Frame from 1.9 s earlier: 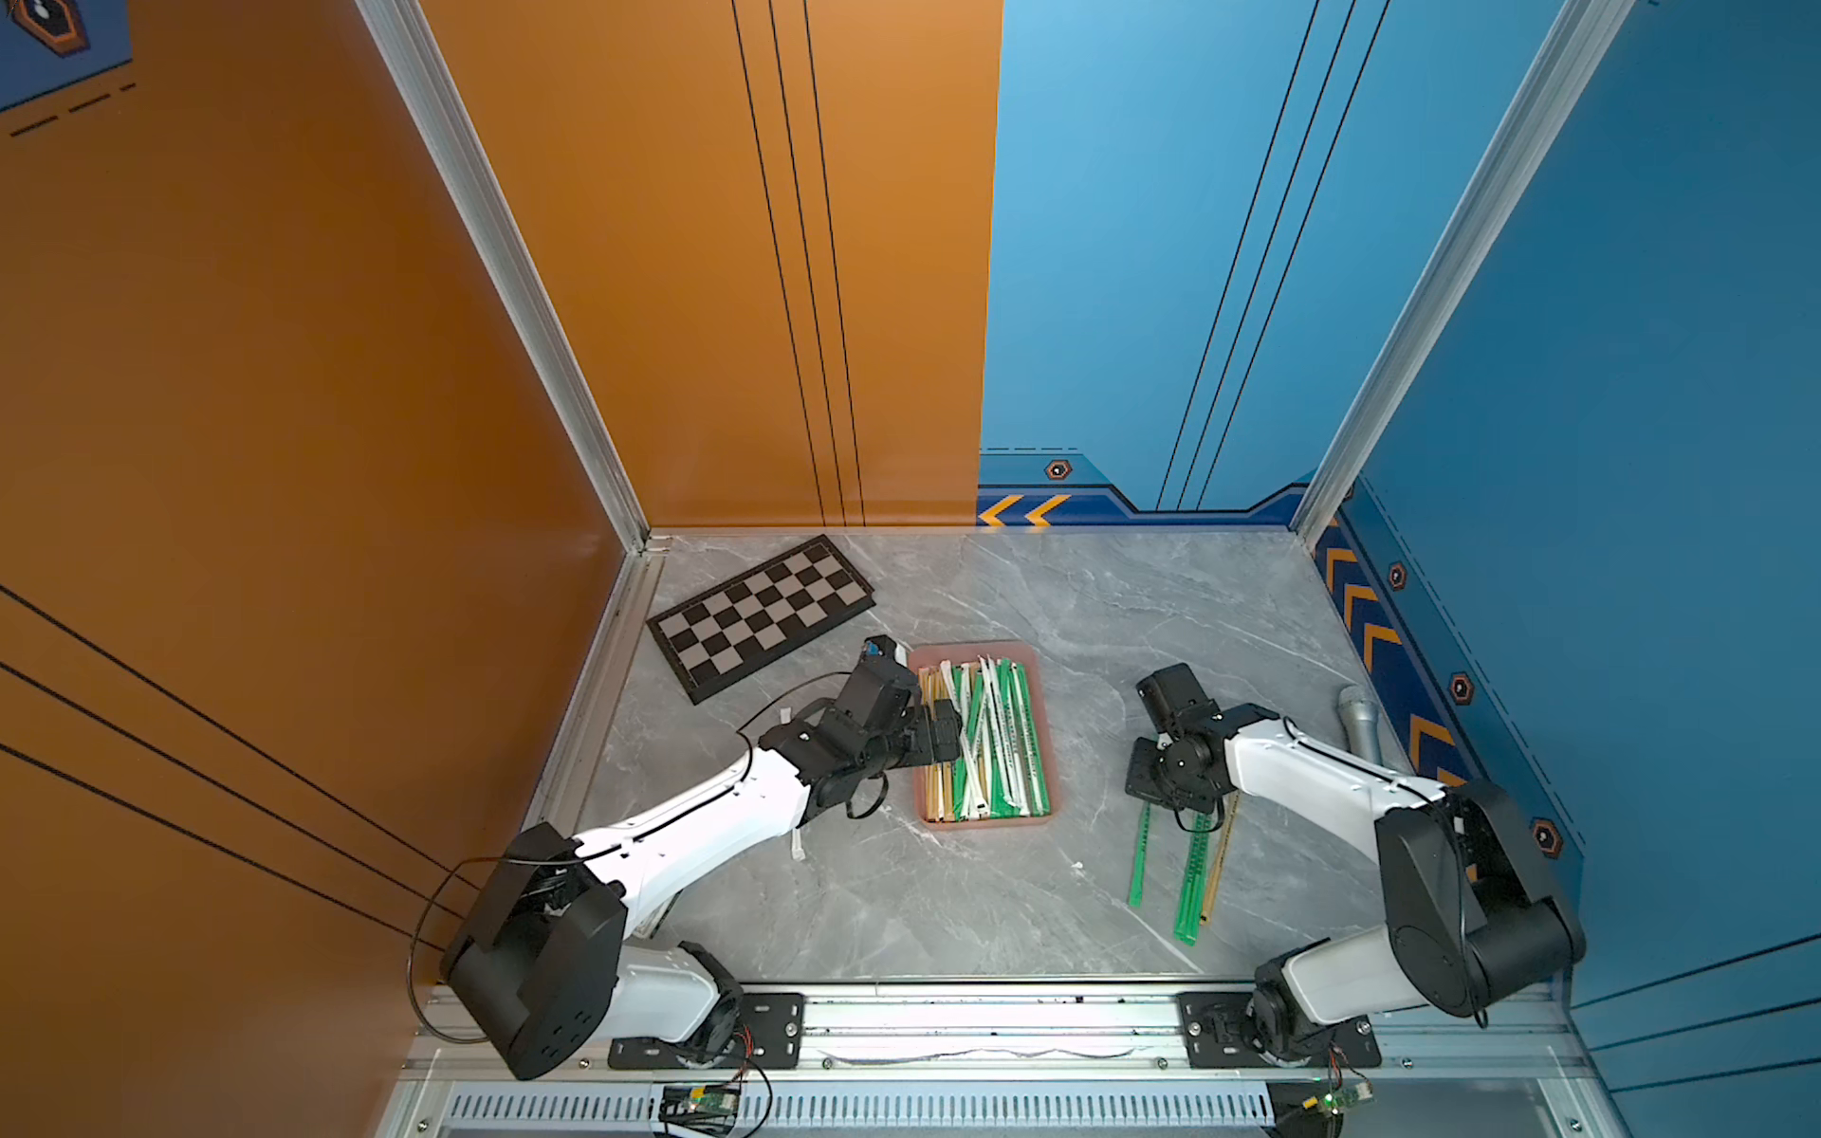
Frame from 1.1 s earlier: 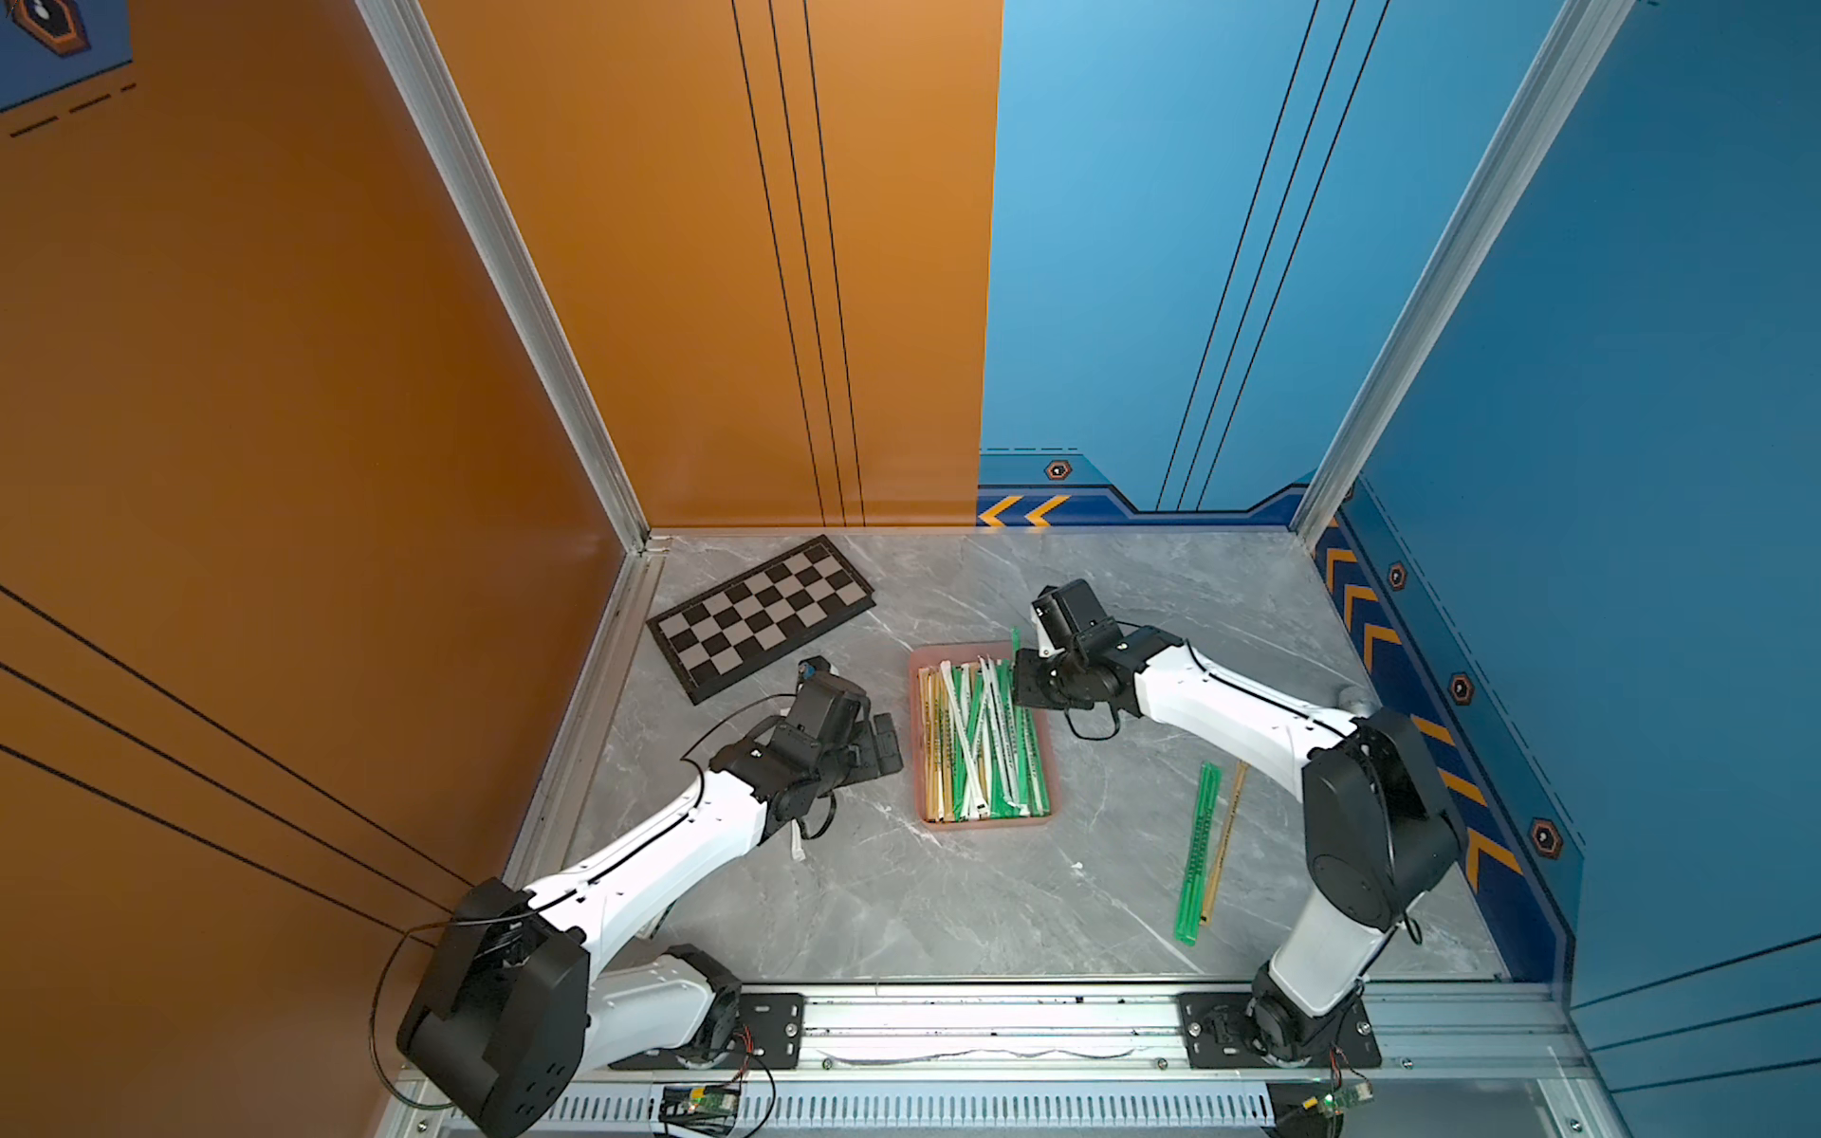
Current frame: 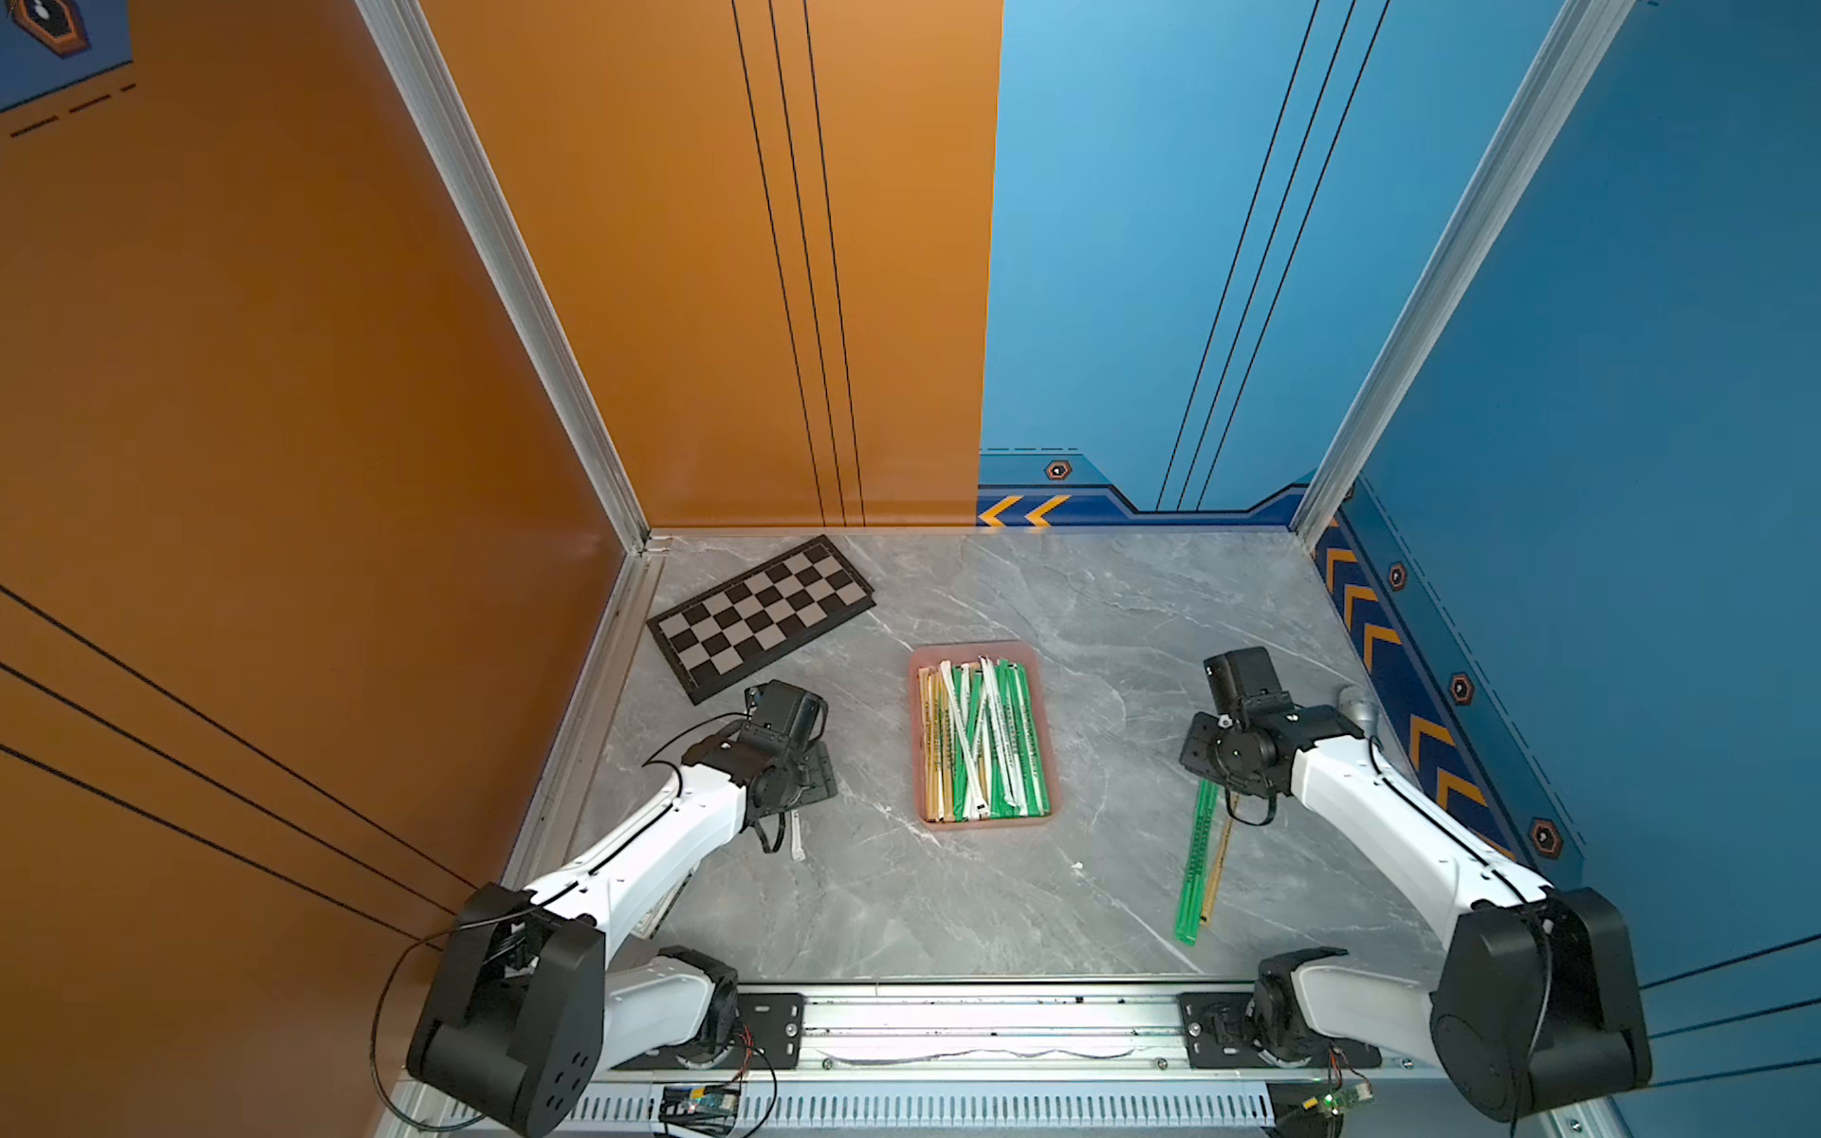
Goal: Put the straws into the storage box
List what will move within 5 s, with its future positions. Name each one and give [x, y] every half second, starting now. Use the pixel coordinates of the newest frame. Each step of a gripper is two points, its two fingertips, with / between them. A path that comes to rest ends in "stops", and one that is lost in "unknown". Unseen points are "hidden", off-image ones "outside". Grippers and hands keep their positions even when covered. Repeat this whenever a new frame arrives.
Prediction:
white wrapped straw: [794, 785] [794, 785] [794, 785] [804, 778] [865, 719] [938, 715] [950, 740] stops
green wrapped straw: [1195, 851] [1195, 851] [1195, 851] [1195, 851] [1195, 851] [1192, 850] [1184, 840] [1143, 781] [1056, 726] [1001, 731] [999, 737]
robot's left gripper: [765, 792]/[820, 776] [767, 812]/[805, 802] [785, 800]/[799, 797] [802, 796]/[807, 795] [870, 731]/[875, 730] [944, 726]/[948, 725] [939, 732]/[967, 726] [911, 733]/[976, 723] [883, 742]/[950, 734] stops
robot's right gripper: [1195, 755]/[1218, 765] [1196, 787]/[1219, 796] [1190, 802]/[1211, 811] [1188, 805]/[1208, 813] [1183, 815]/[1201, 822] [1183, 822]/[1200, 828] [1186, 825]/[1194, 828] [1158, 769]/[1160, 770] [1043, 689]/[1045, 689] [999, 681]/[1021, 686] [1160, 729]/[1189, 739]

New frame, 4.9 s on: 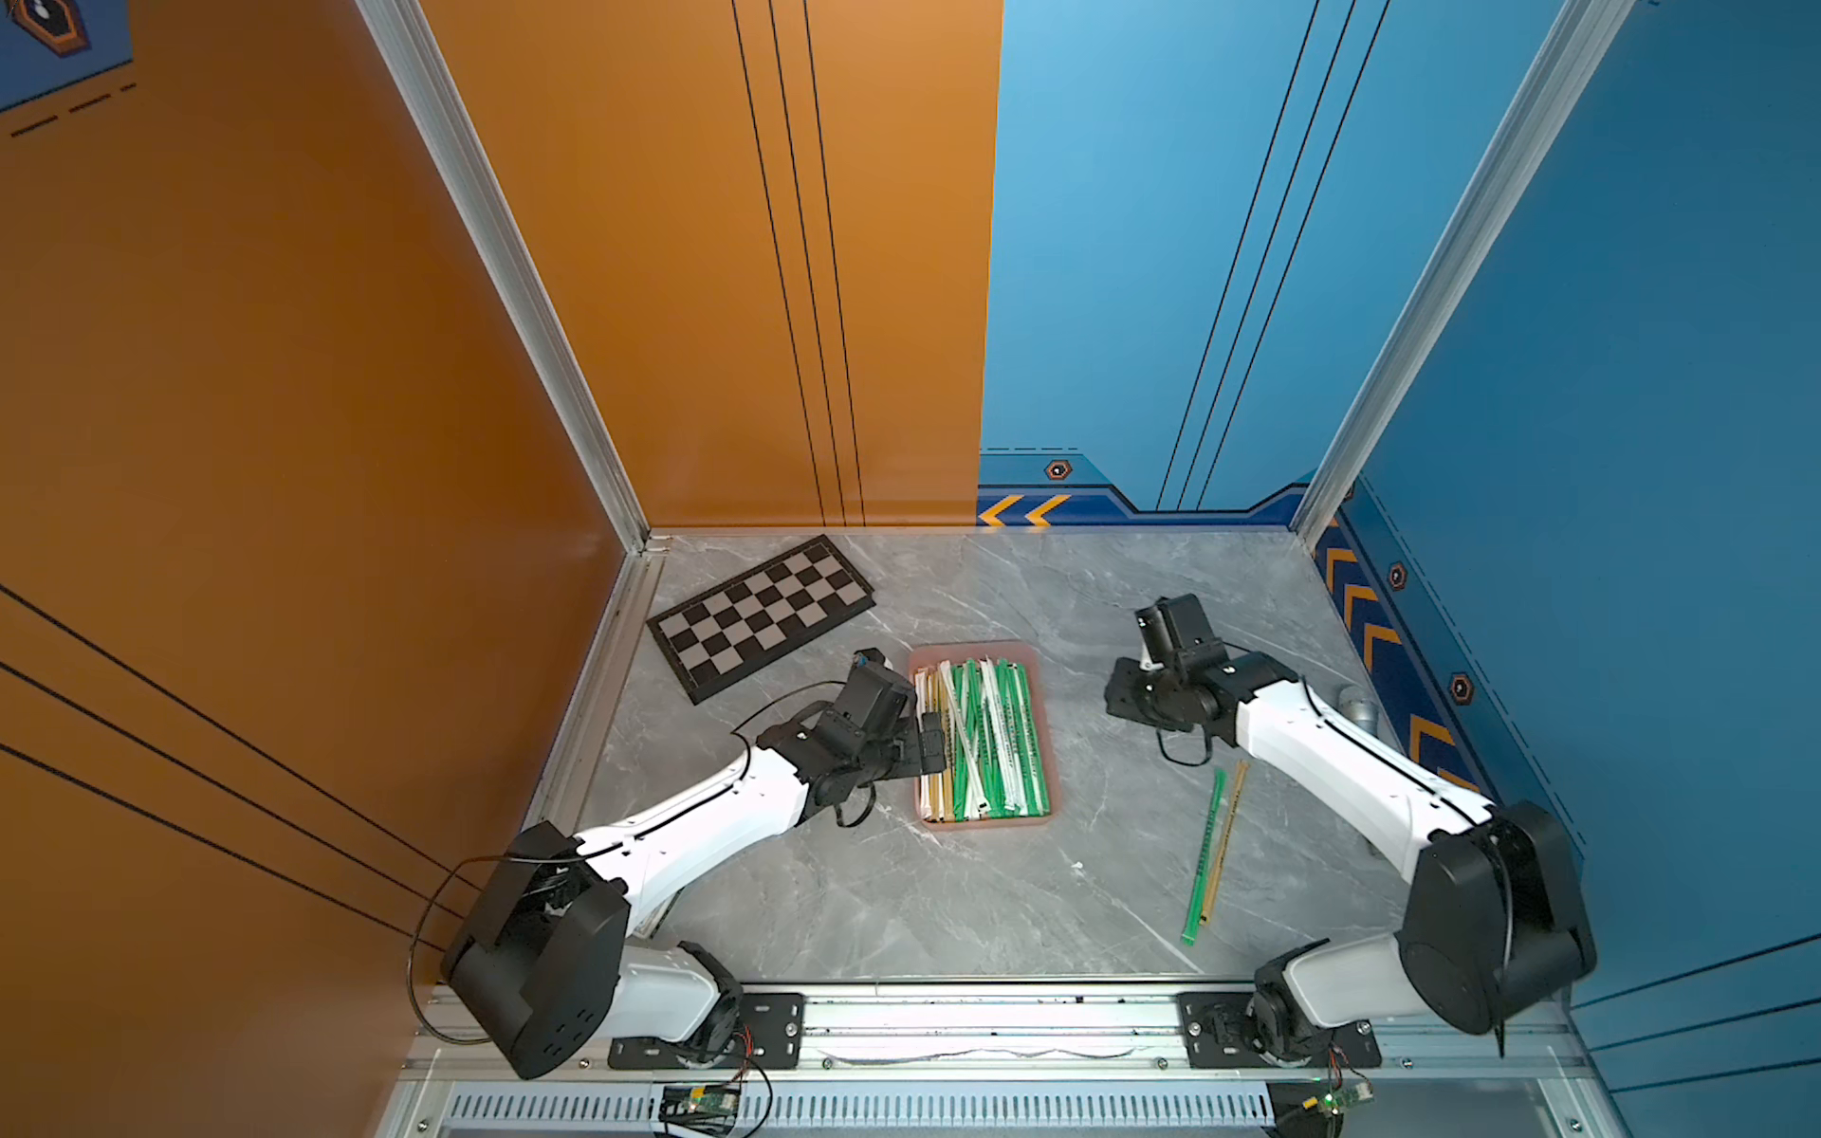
green wrapped straw: [1203, 856] [1203, 856] [1203, 856] [1203, 856] [1192, 842] [1083, 735] [1027, 727] [1010, 736] stops
robot's right gripper: [1107, 694]/[1134, 701] [1204, 795]/[1230, 805] [1202, 818]/[1221, 826] [1203, 825]/[1213, 829] [1192, 811]/[1194, 812] [1084, 682]/[1085, 682] [1012, 682]/[1026, 686] [1126, 692]/[1153, 700] [1231, 796]/[1258, 809] [1226, 818]/[1247, 828] [1221, 819]/[1233, 825]

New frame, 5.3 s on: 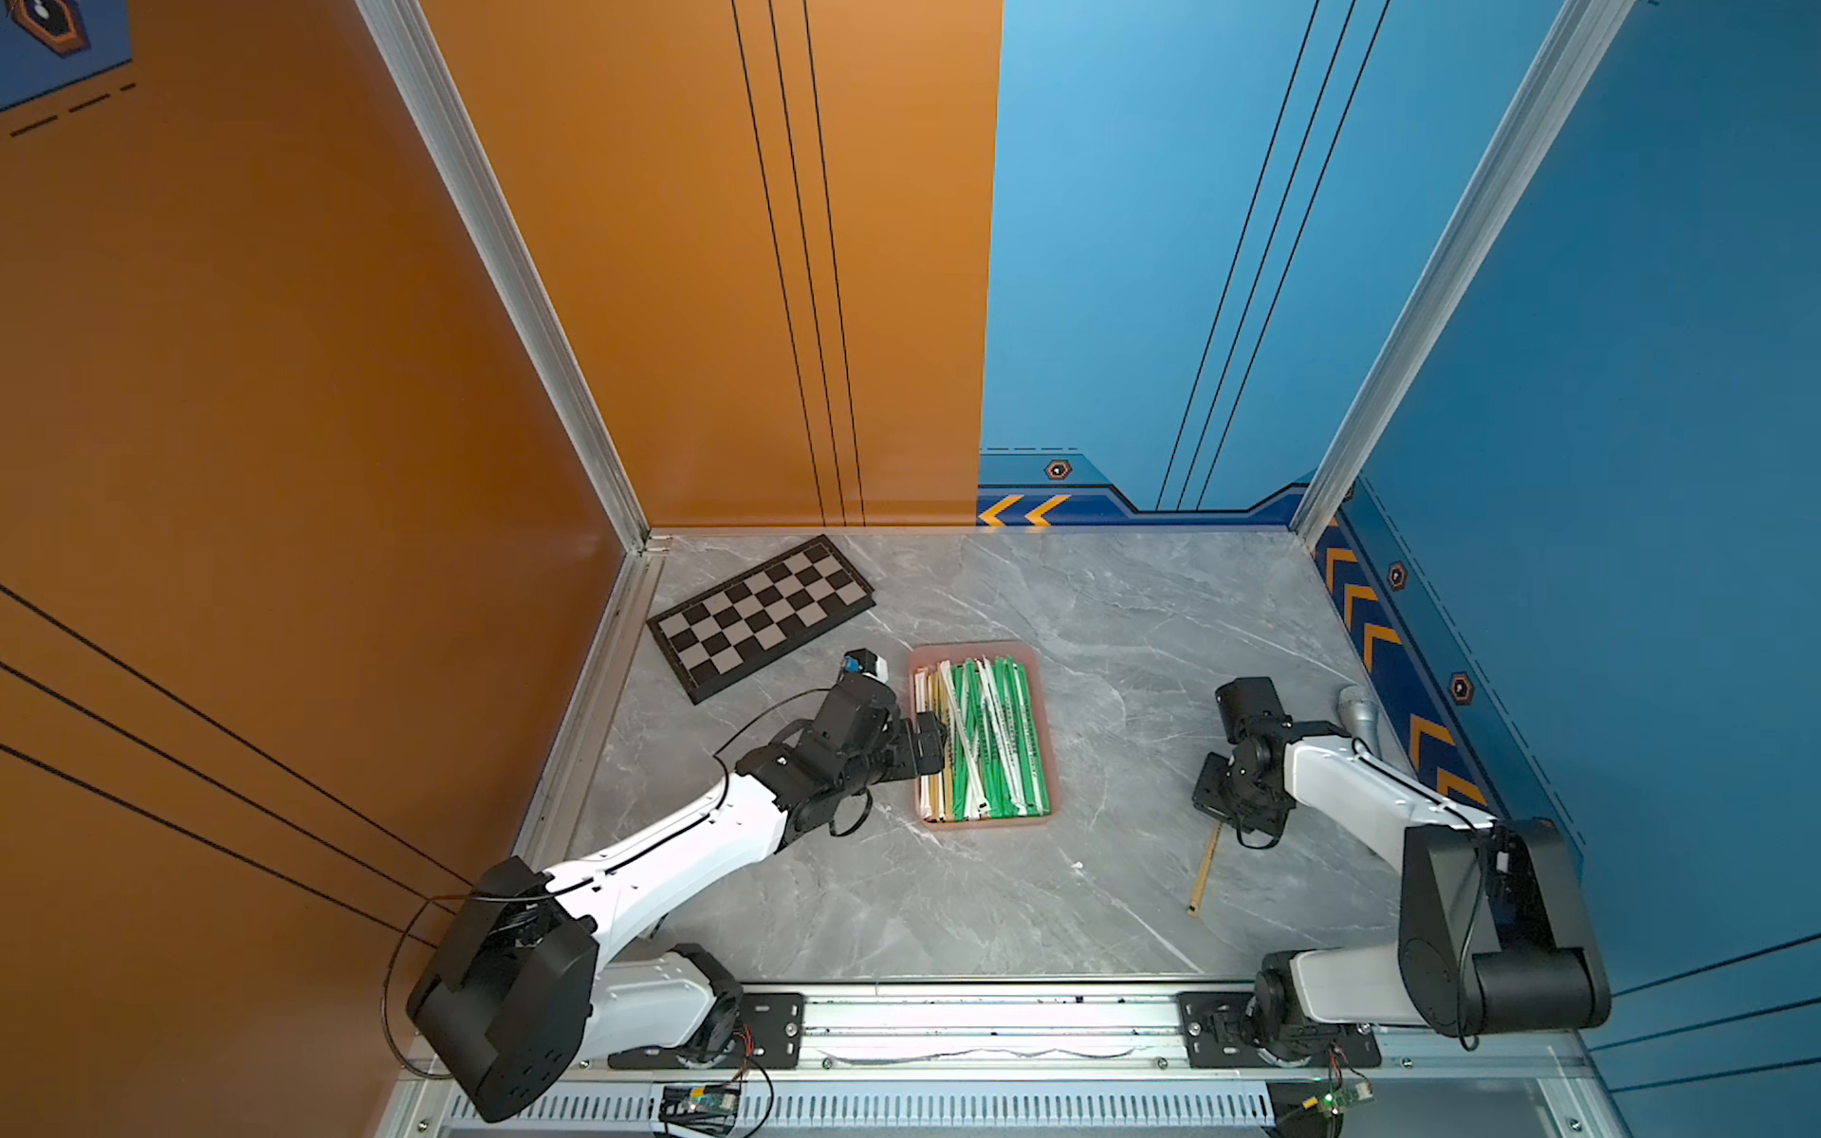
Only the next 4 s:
tan wrapped straw: [1215, 831] [1181, 805] [1113, 777] [1045, 748] [1003, 733] stops
robot's left gripper: [879, 741]/[944, 731] [860, 742]/[925, 731] [844, 747]/[908, 733] [839, 749]/[903, 733] [823, 748]/[890, 734] [746, 740]/[819, 729] [687, 729]/[763, 715] [695, 703]/[765, 693] [707, 694]/[776, 688]
robot's right gripper: [1219, 814]/[1223, 816] [1184, 786]/[1185, 787] [1079, 705]/[1080, 705] [1014, 702]/[1021, 703] [1066, 678]/[1109, 682] [1197, 702]/[1270, 715] [1196, 684]/[1267, 698] stops

